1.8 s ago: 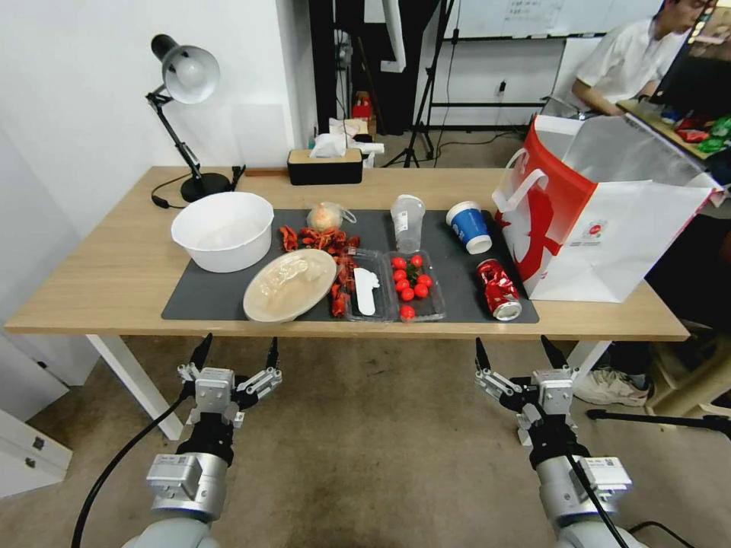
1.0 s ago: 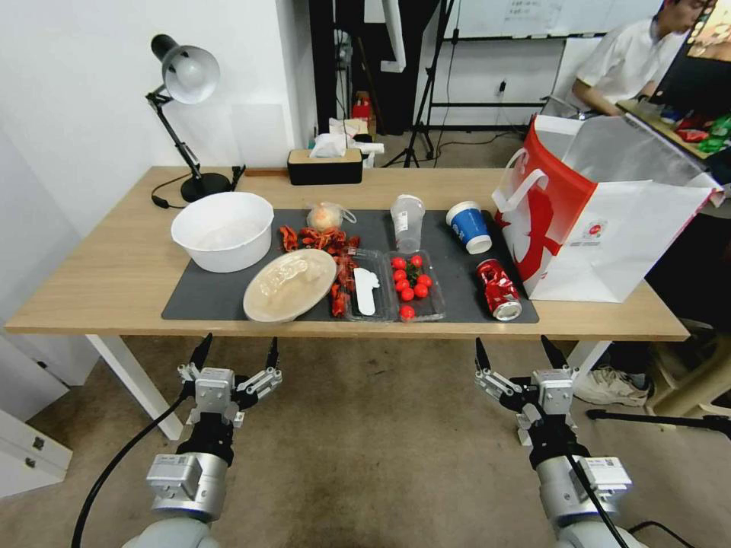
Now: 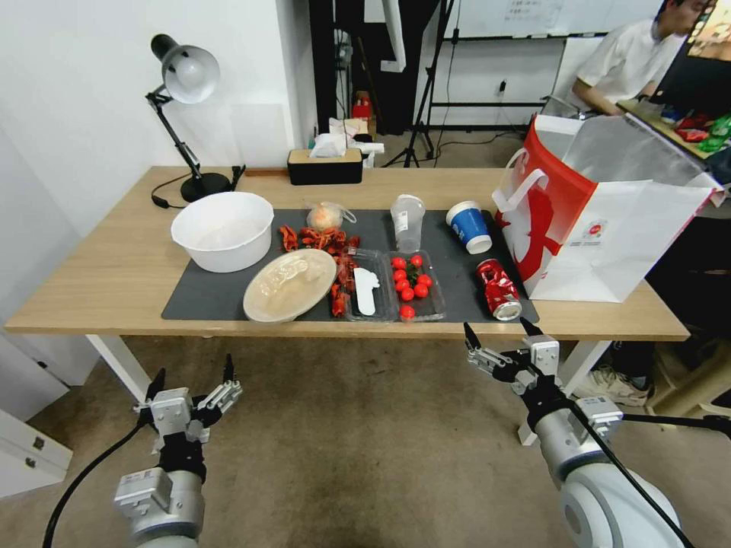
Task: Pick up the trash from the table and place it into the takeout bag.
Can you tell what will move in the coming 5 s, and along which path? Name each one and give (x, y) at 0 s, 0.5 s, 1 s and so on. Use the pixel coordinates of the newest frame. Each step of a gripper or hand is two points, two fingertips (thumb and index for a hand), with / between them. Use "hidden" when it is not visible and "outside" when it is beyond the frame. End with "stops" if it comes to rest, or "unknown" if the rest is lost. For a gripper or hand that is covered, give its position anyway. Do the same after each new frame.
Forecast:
crushed red soda can: (498, 289) (498, 289) (498, 289) (498, 289) (498, 289) (496, 287) (493, 272) (510, 229) (604, 103) hidden hidden
robot's left gripper: (165, 370)/(229, 356) (185, 365)/(246, 355) (201, 361)/(259, 354) (203, 363)/(260, 356) (203, 361)/(259, 355) (201, 361)/(258, 355) (200, 360)/(257, 355) (195, 355)/(253, 350) (190, 354)/(249, 348) (179, 353)/(239, 346) (180, 350)/(240, 343)
robot's right gripper: (522, 317)/(467, 322) (534, 299)/(477, 301) (543, 269)/(489, 270) (535, 274)/(486, 271) (526, 287)/(479, 282) (518, 294)/(473, 287) (511, 296)/(482, 291) (507, 240)/(475, 243) (624, 117)/(580, 114) (656, 125)/(610, 120) (652, 134)/(586, 128)

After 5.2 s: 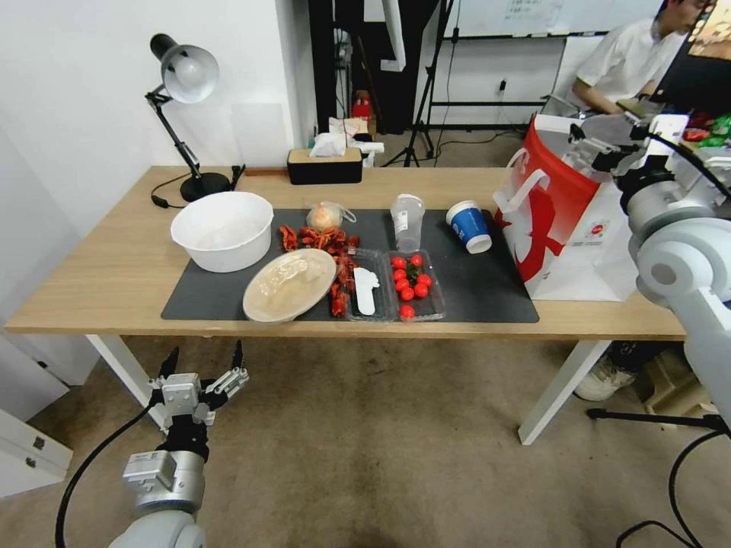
robot's left gripper: (179, 348)/(239, 342) (178, 349)/(239, 343) (182, 350)/(242, 344) (191, 359)/(250, 353) (194, 364)/(252, 359) (189, 359)/(247, 353) (191, 355)/(249, 350) (188, 354)/(246, 350) (186, 355)/(245, 350) stops
robot's right gripper: (645, 125)/(579, 121) (572, 166)/(510, 171) (540, 271)/(480, 281) (547, 334)/(489, 336) (539, 339)/(482, 341) (533, 345)/(476, 346) (530, 346)/(474, 347) (514, 320)/(459, 324) (486, 279)/(432, 286) (489, 262)/(439, 268) (496, 246)/(449, 248)

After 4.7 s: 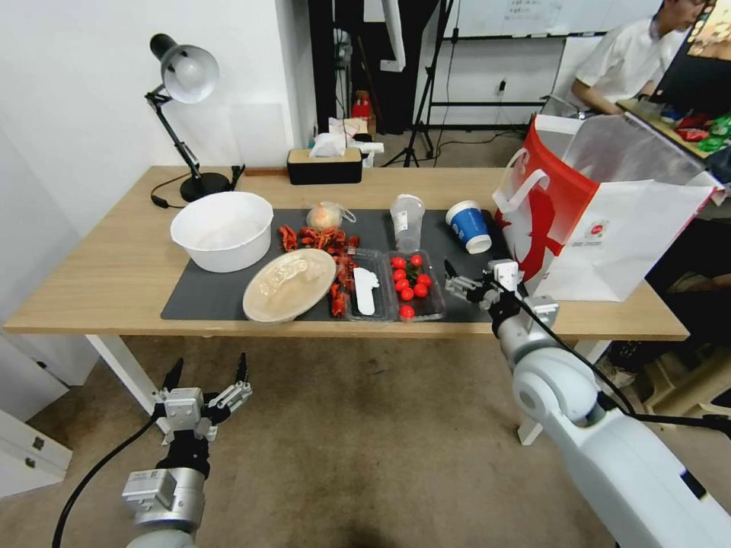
blue paper cup: (468, 226) (468, 226) (468, 226) (468, 226) (467, 225) (468, 224) (472, 221) (484, 215) (494, 202) (502, 179) (594, 118)
robot's left gripper: (183, 360)/(243, 354) (183, 358)/(242, 351) (176, 355)/(235, 348) (171, 354)/(231, 346) (173, 356)/(233, 349) (172, 355)/(232, 348) (178, 354)/(237, 348) (177, 354)/(237, 348) (175, 359)/(236, 353) (166, 363)/(230, 356) (167, 359)/(231, 353)
robot's right gripper: (496, 255)/(447, 260) (495, 241)/(449, 243) (487, 231)/(445, 233) (488, 226)/(447, 229) (486, 235)/(445, 239) (484, 235)/(445, 237) (483, 233)/(460, 233) (492, 223)/(471, 223) (509, 228)/(486, 231) (504, 197)/(477, 203) (631, 117)/(596, 115)

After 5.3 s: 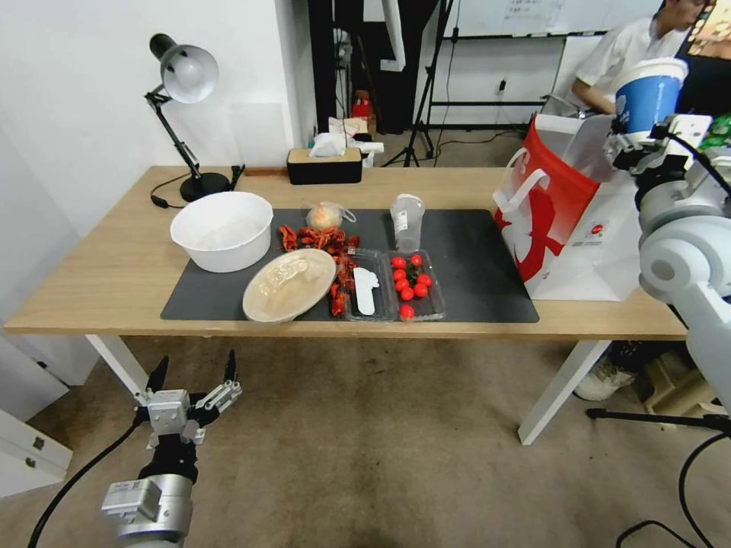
robot's right gripper: (661, 120)/(621, 117) (668, 133)/(598, 128) (660, 118)/(587, 115) (609, 162)/(540, 162) (573, 255)/(510, 251) (549, 315)/(493, 311) (540, 339)/(486, 336) (537, 338)/(482, 337) (524, 308)/(471, 308) (500, 242)/(450, 246) (444, 218)/(400, 220)

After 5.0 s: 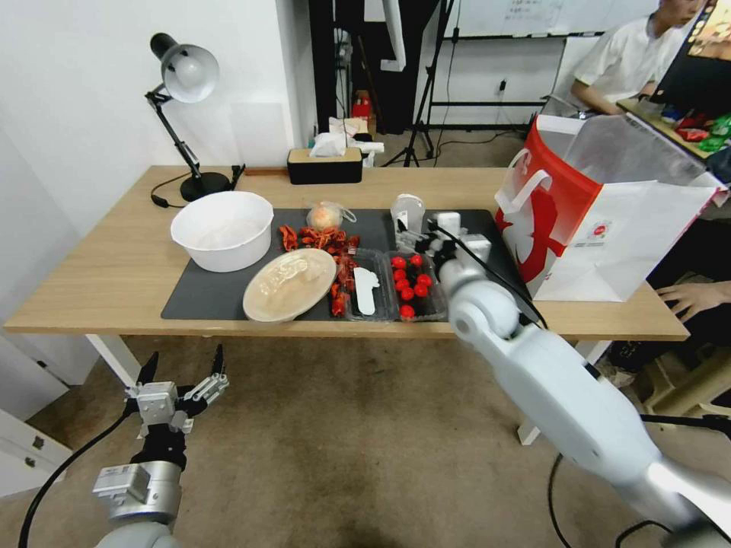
clear plastic cup: (408, 223) (408, 223) (408, 223) (407, 223) (417, 213) (472, 163) (527, 113) (582, 90) (593, 120) hidden hidden
robot's right gripper: (444, 218)/(400, 220) (433, 225)/(392, 223) (426, 225)/(386, 223) (425, 224)/(387, 221) (415, 229)/(397, 227) (434, 195)/(428, 195) (489, 144)/(488, 144) (596, 106)/(596, 106) (614, 132)/(593, 131) (629, 140)/(572, 137) (627, 115)/(561, 109)

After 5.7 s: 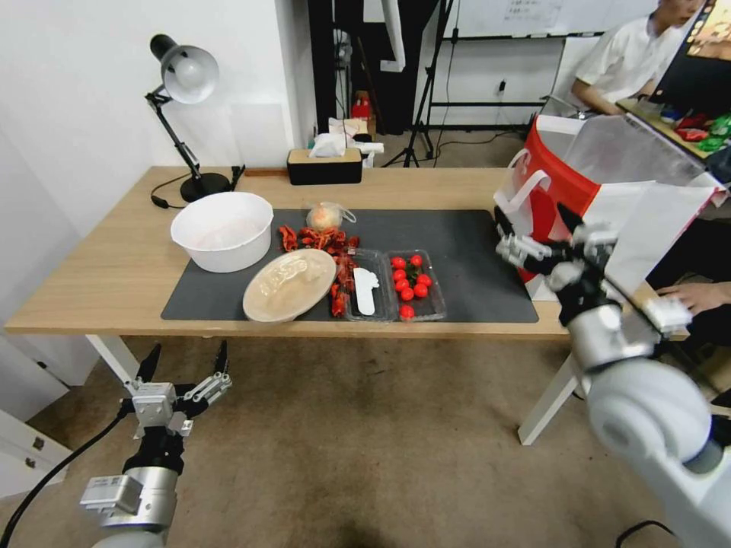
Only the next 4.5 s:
bystander's hand: (672, 285)/(657, 292) (672, 285)/(657, 292) (672, 285)/(657, 292) (672, 285)/(657, 292) (672, 285)/(657, 292) (672, 285)/(657, 292) (686, 284)/(667, 293) outside outside outside
robot's left gripper: (161, 346)/(224, 342) (165, 347)/(228, 344) (167, 347)/(228, 344) (168, 346)/(229, 342) (209, 333)/(253, 314) (238, 346)/(264, 311) (244, 343)/(267, 308) (258, 332)/(278, 297) (268, 318)/(282, 292) (271, 310)/(275, 303)
robot's right gripper: (560, 203)/(499, 206) (551, 293)/(493, 293) (547, 337)/(492, 334) (541, 340)/(487, 338) (540, 338)/(485, 337) (529, 326)/(474, 328) (525, 331)/(471, 334) (523, 341)/(469, 344) (528, 344)/(474, 345) (532, 345)/(477, 346)

